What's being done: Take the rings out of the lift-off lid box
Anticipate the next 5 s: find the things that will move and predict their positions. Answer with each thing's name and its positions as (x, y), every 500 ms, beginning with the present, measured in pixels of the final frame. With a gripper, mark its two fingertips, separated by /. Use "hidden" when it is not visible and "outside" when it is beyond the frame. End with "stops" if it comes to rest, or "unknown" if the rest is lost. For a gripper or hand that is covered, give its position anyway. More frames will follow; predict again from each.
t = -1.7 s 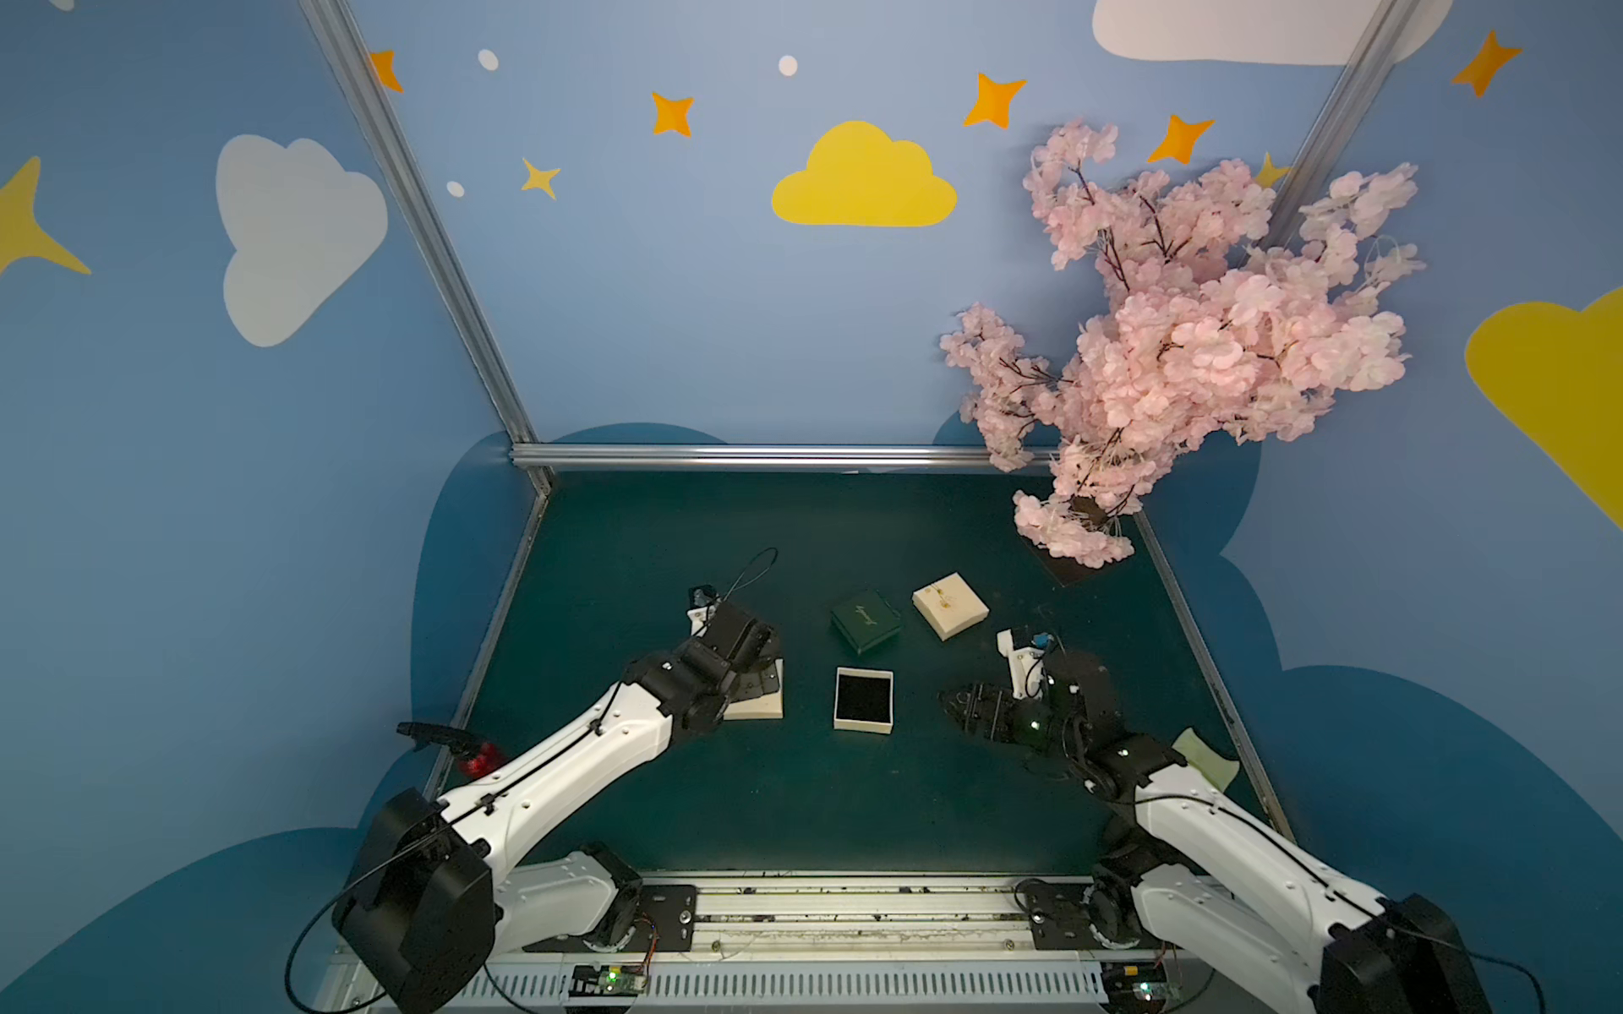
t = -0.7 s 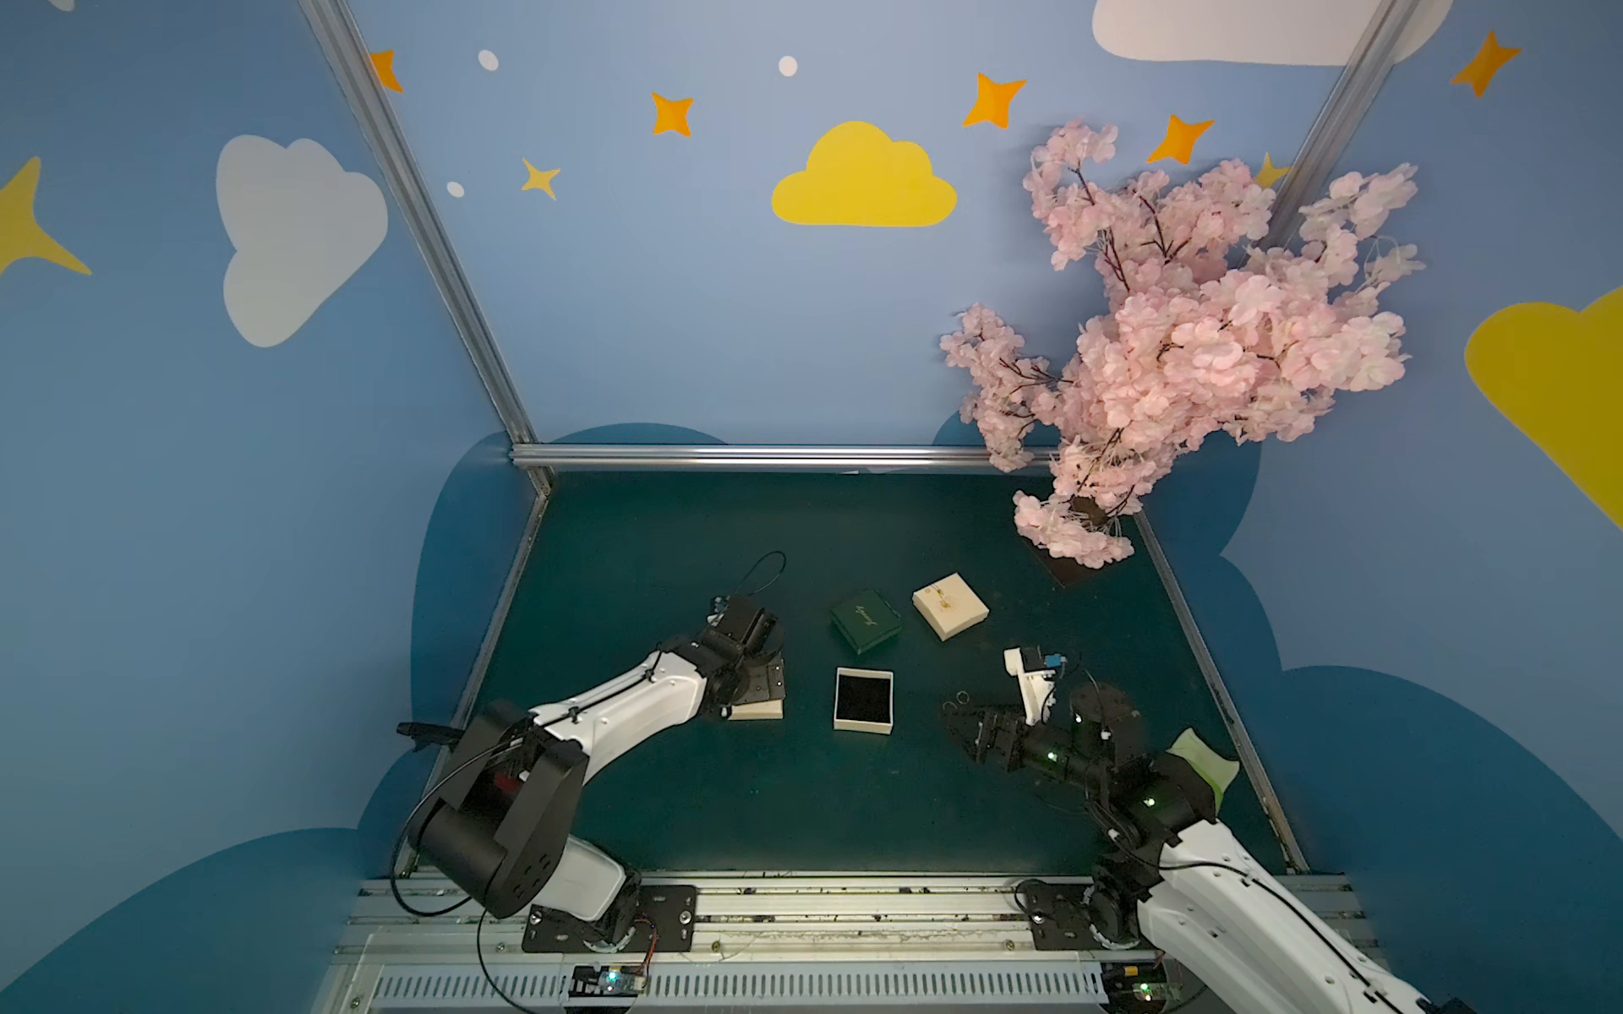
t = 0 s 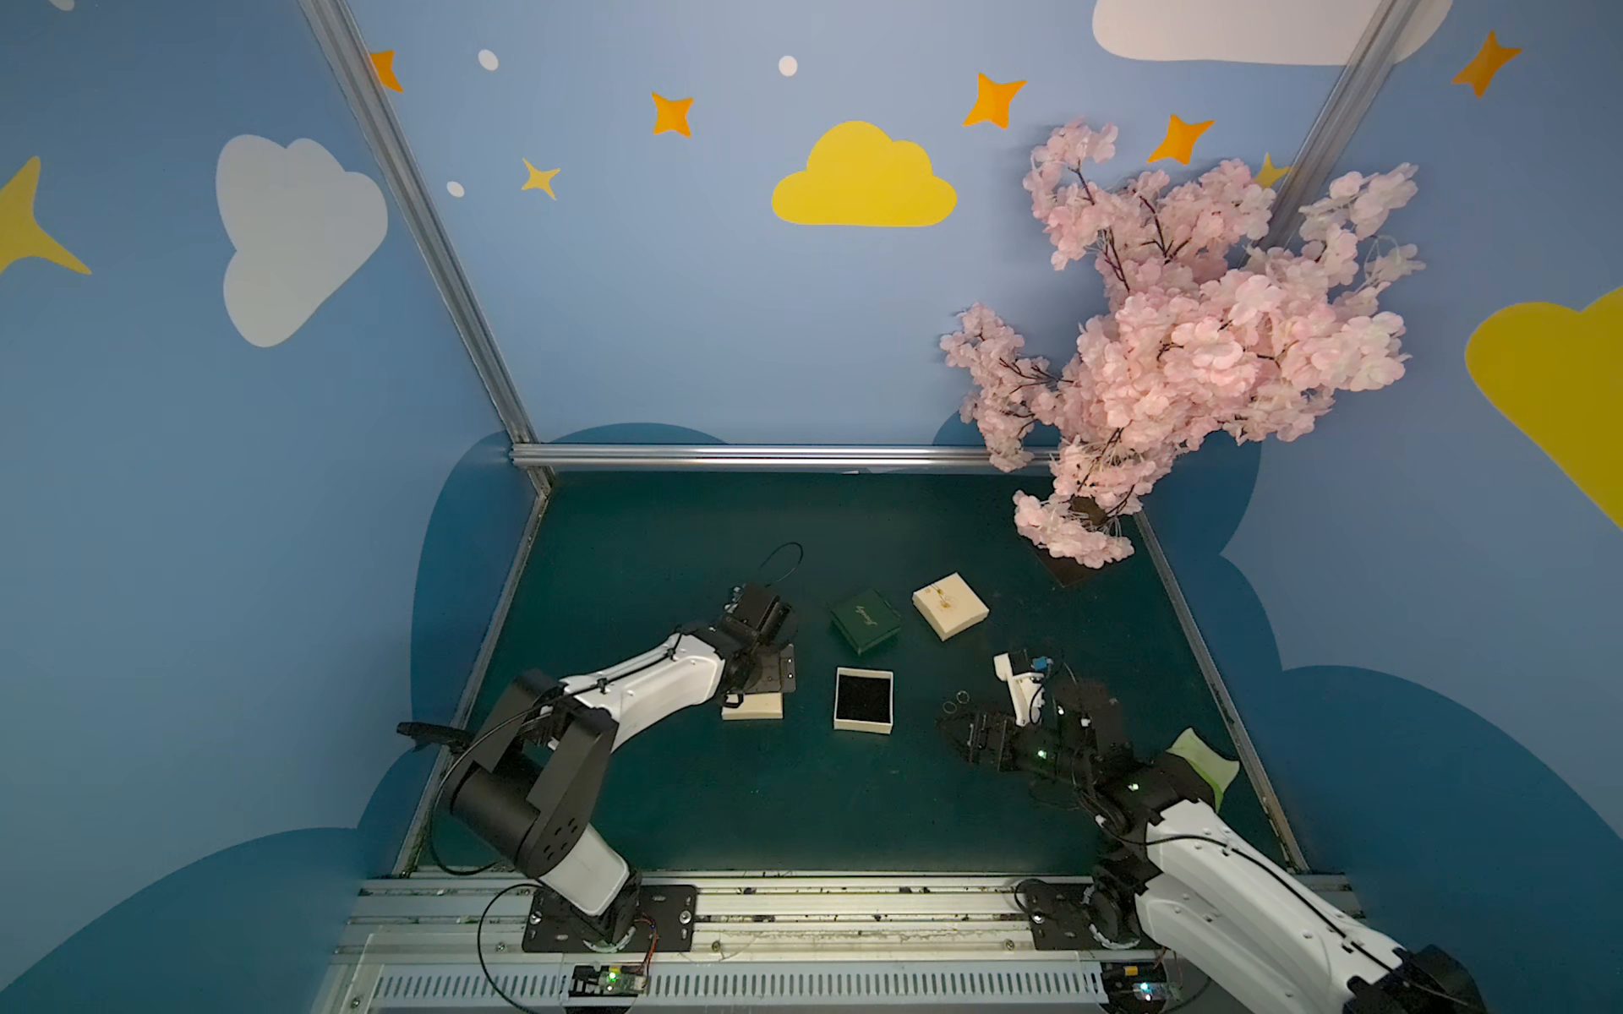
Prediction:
cream box lid: (753, 690) (753, 690) (753, 690) (756, 690) (773, 690) (809, 691) (845, 692) (854, 695) (859, 695) stops
left gripper: (794, 690)/(794, 649) (797, 695)/(799, 654) (797, 698)/(799, 657) (793, 700)/(793, 659) (806, 700)/(809, 659) (841, 701)/(845, 660) (875, 702)/(880, 661) (884, 705)/(889, 663) (890, 705)/(894, 662) (898, 705)/(902, 662) (901, 702)/(908, 660)

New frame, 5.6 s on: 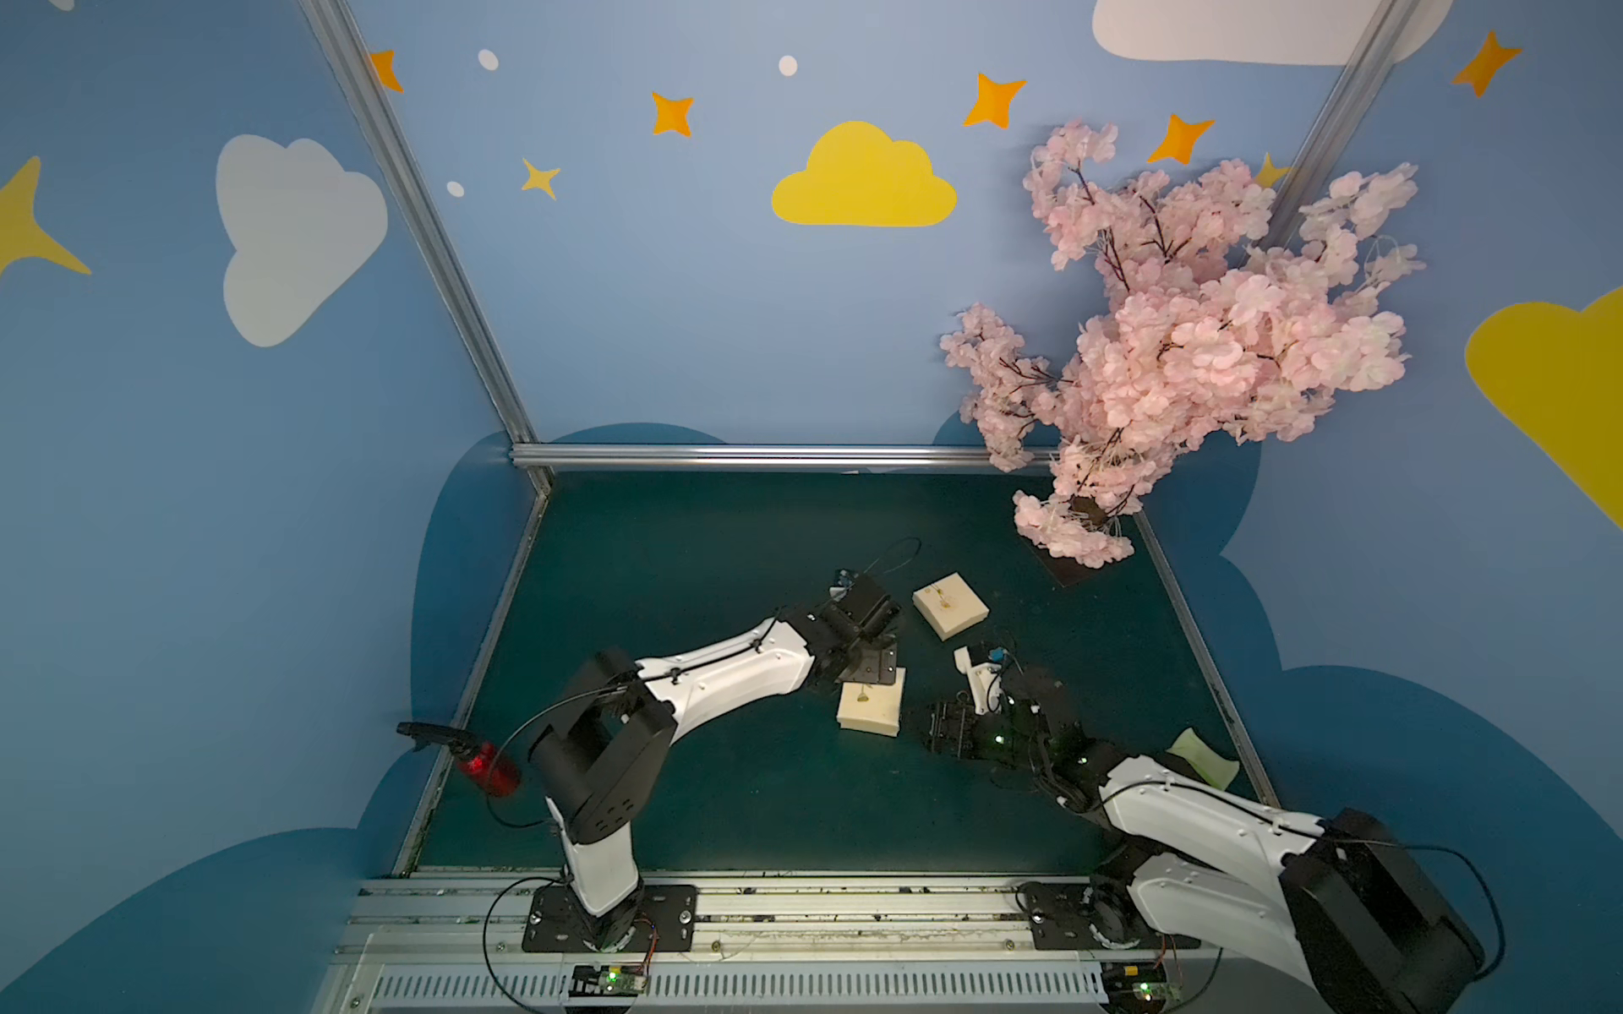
cream box lid: (870, 700) (870, 700) (866, 702) (860, 704) (853, 705) (849, 705) (834, 725) (789, 715) (766, 708) stops
left gripper: (890, 684)/(895, 646) (852, 688)/(855, 654) (842, 689)/(843, 655) (846, 687)/(844, 652) (840, 701)/(838, 665) (834, 717)/(832, 682) (819, 720)/(817, 684) (779, 728)/(776, 690) (766, 723)/(763, 683) stops
right gripper: (916, 743)/(918, 710) (904, 720)/(901, 695) (895, 710)/(890, 688) (886, 708)/(881, 685) (876, 706)/(871, 683) (870, 707)/(865, 684) (855, 730)/(849, 705) (806, 717)/(804, 695) (806, 679)/(803, 652) (839, 637)/(832, 607) (855, 627)/(844, 596)

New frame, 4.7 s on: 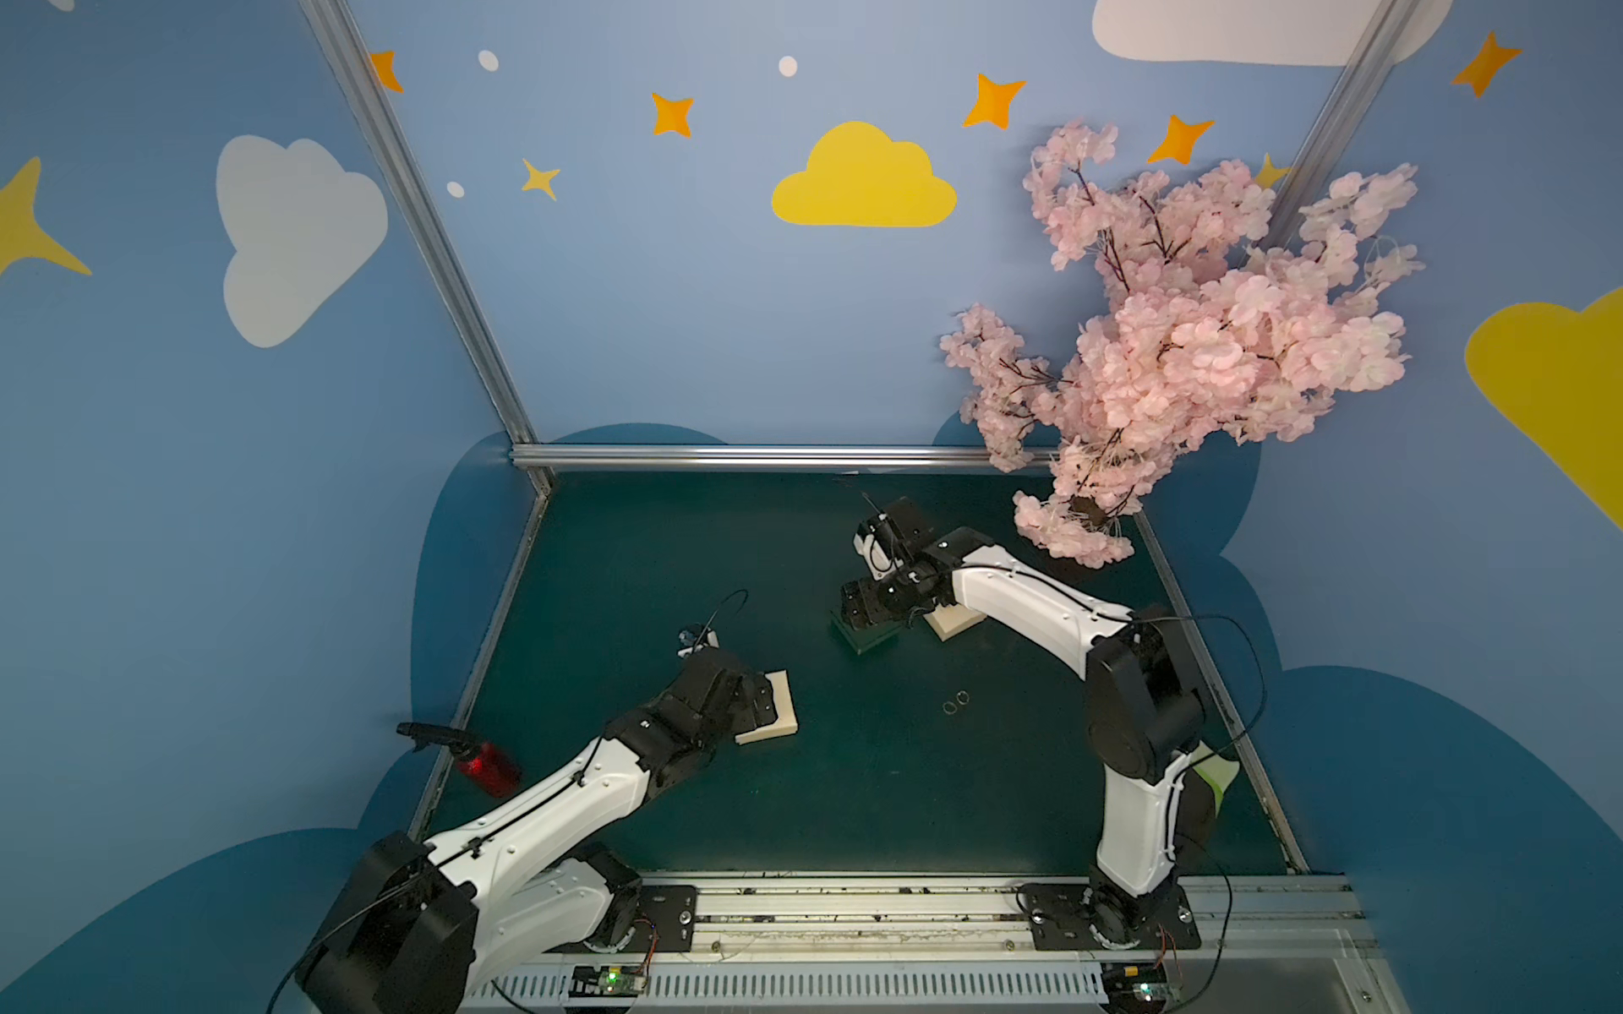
cream box lid: (763, 707) (763, 707) (763, 707) (763, 707) (763, 707) (763, 707) (765, 707) (769, 700) (771, 682) stops
dark green box lid: (865, 621) (865, 621) (865, 621) (865, 621) (865, 621) (865, 621) (865, 621) (868, 623) (875, 630) (890, 646) (893, 692)
left gripper: (774, 720)/(766, 684) (765, 719)/(759, 683) (759, 713)/(752, 679) (764, 699)/(751, 668) (773, 706)/(762, 672) (784, 727)/(777, 684) (792, 720)/(784, 680) (794, 698)/(784, 664) (790, 663)/(780, 632) (779, 624)/(768, 596) (781, 654)/(771, 624)
right gripper: (852, 624)/(842, 593) (856, 629)/(845, 597) (859, 635)/(845, 603) (855, 639)/(839, 608) (854, 639)/(839, 608) (853, 639)/(837, 608) (852, 639)/(837, 608) (855, 640)/(840, 610) (862, 648)/(847, 617) (877, 664)/(862, 634) (877, 710)/(862, 677)

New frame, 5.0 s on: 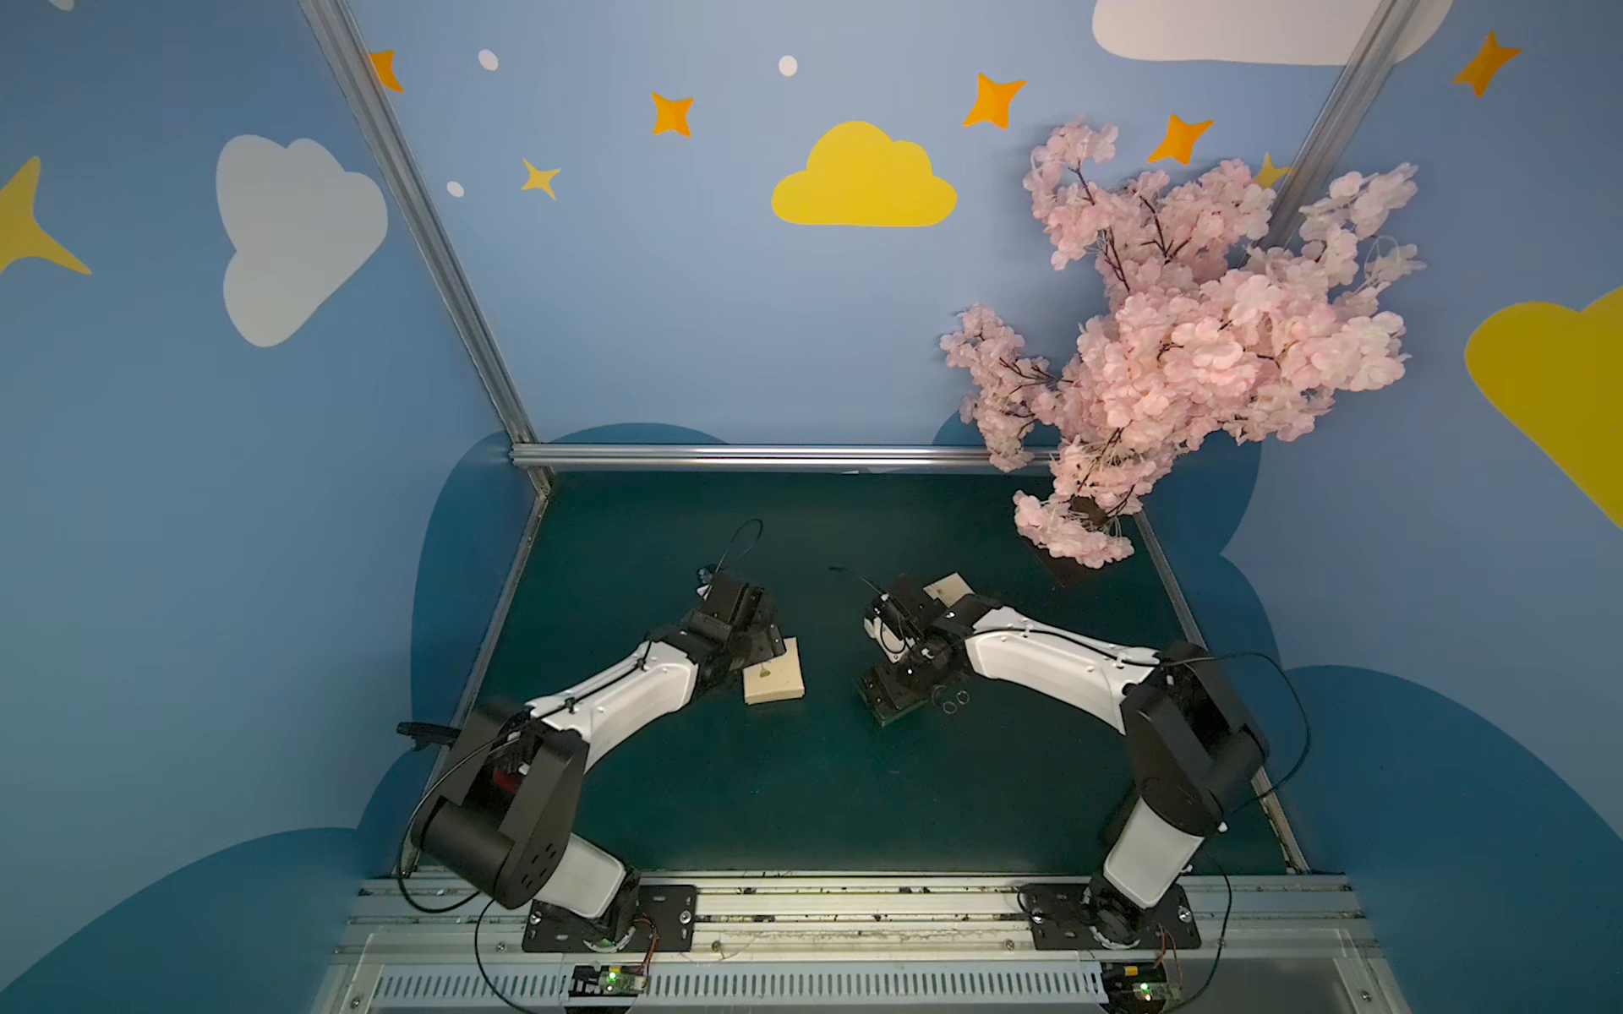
left gripper: (781, 654)/(771, 624) (794, 733)/(786, 697) (811, 737)/(803, 701) (819, 736)/(812, 702) (825, 733)/(818, 700) stops

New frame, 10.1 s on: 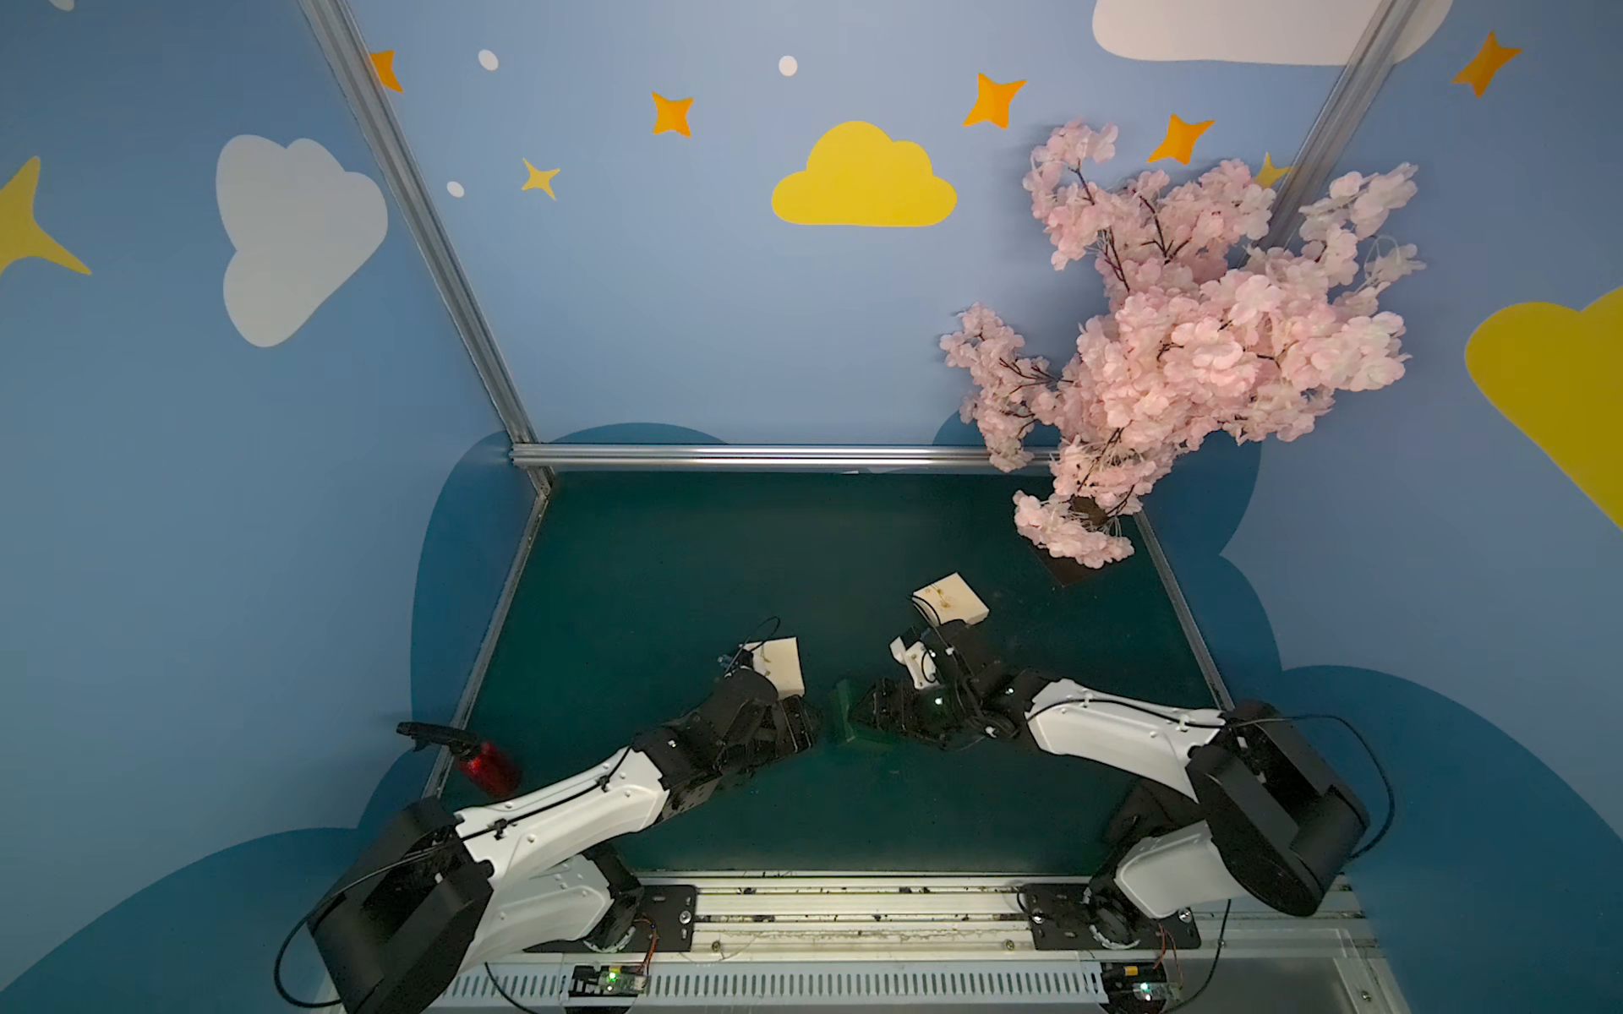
dark green box lid: (865, 712) (863, 714) (862, 716) (865, 717) (871, 716) (878, 711) (874, 663) (868, 645) (860, 659) stops
left gripper: (814, 743)/(806, 710) (818, 743)/(810, 708) (825, 744)/(818, 709) (834, 745)/(827, 711) (839, 749)/(834, 716) (827, 754)/(820, 721) (798, 743)/(790, 706) (780, 727)/(775, 686) (776, 715)/(773, 674) (789, 715)/(786, 672) (791, 717)/(789, 674)
right gripper: (870, 728)/(870, 690) (866, 729)/(866, 693) (866, 732)/(866, 696) (870, 733)/(870, 697) (876, 733)/(876, 695) (883, 729)/(881, 691) (865, 681)/(862, 645) (853, 658)/(851, 623) (861, 675)/(859, 641) (881, 727)/(870, 703) (881, 730)/(868, 707)

